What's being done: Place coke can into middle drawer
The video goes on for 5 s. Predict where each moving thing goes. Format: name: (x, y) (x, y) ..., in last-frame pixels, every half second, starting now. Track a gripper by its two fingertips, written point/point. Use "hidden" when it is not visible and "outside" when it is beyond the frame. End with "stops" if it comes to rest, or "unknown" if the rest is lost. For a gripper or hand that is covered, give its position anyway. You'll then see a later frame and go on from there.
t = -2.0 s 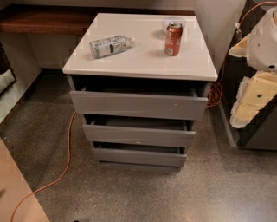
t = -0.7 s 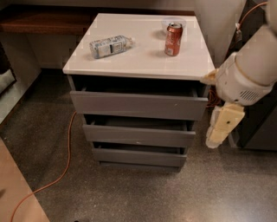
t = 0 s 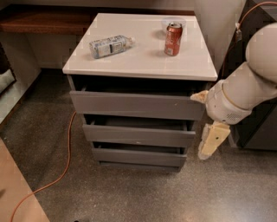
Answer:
robot gripper: (191, 98)/(203, 157) (186, 102)/(198, 160) (181, 105)/(195, 161) (176, 107)/(188, 160) (170, 110)/(182, 160) (165, 115)/(177, 160) (164, 120)/(174, 160) (163, 122)/(174, 162) (160, 126)/(172, 163) (158, 127)/(169, 162) (159, 124)/(167, 158)

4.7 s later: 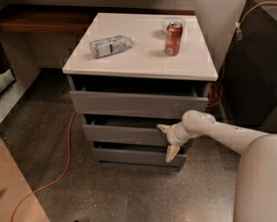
gray drawer: (138, 131) (138, 131) (138, 132) (138, 132) (138, 133) (138, 133) (138, 133) (138, 133) (138, 133) (138, 134) (138, 138)
robot gripper: (158, 126)/(168, 161) (159, 123)/(167, 156) (159, 124)/(164, 151) (159, 128)/(160, 145) (158, 130)/(159, 143) (158, 130)/(159, 143) (158, 131)/(159, 142) (158, 131)/(159, 142) (158, 131)/(159, 142) (158, 132)/(161, 150) (158, 139)/(160, 154)

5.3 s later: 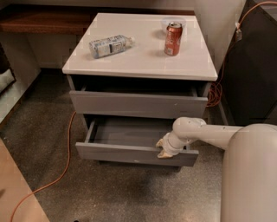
gray drawer: (137, 141) (137, 143) (137, 144) (137, 145) (137, 146) stops
robot gripper: (157, 146)/(158, 157) (156, 149)/(157, 160) (155, 152)/(157, 163) (156, 152)/(157, 164) (156, 154)/(158, 166) (157, 157)/(159, 172) (157, 158)/(161, 180) (158, 149)/(167, 187) (157, 135)/(164, 176) (158, 121)/(163, 164) (164, 105)/(164, 150)

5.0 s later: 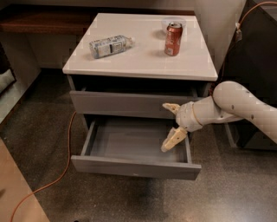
robot gripper: (164, 105)/(164, 150) (169, 98)/(169, 142) (174, 90)/(174, 135) (182, 76)/(181, 120) (188, 65)/(183, 106) (193, 57)/(182, 92) (194, 55)/(182, 88) (198, 50)/(180, 76) (201, 45)/(178, 64) (197, 40)/(175, 55) (193, 35)/(172, 47)

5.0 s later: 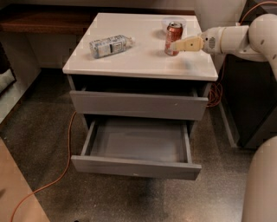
red coke can: (174, 39) (174, 39) (174, 39) (174, 37) (174, 35) (173, 33) (171, 33) (170, 43) (169, 50) (167, 55) (166, 59)
robot gripper: (193, 35)/(172, 47) (187, 29)/(167, 41) (180, 24)/(161, 35) (176, 22)/(162, 31) (172, 20)/(163, 27) (170, 19)/(164, 24) (170, 17)/(166, 23) (169, 26)/(165, 33) (168, 32)/(163, 41) (167, 37)/(162, 46) (165, 42)/(160, 52)

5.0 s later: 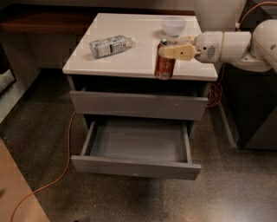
red coke can: (166, 59) (161, 72) (157, 82) (155, 93) (154, 103) (151, 108) (148, 112) (146, 118) (146, 126) (145, 131) (145, 137)
robot gripper: (165, 42)/(160, 52) (161, 55)/(156, 67) (157, 65)/(151, 79) (154, 77)/(149, 91) (152, 88)/(147, 101) (150, 93)/(144, 106) (148, 99)/(142, 111) (146, 105)/(139, 117) (145, 114)/(139, 125) (145, 119)/(139, 131) (145, 125)/(138, 137)

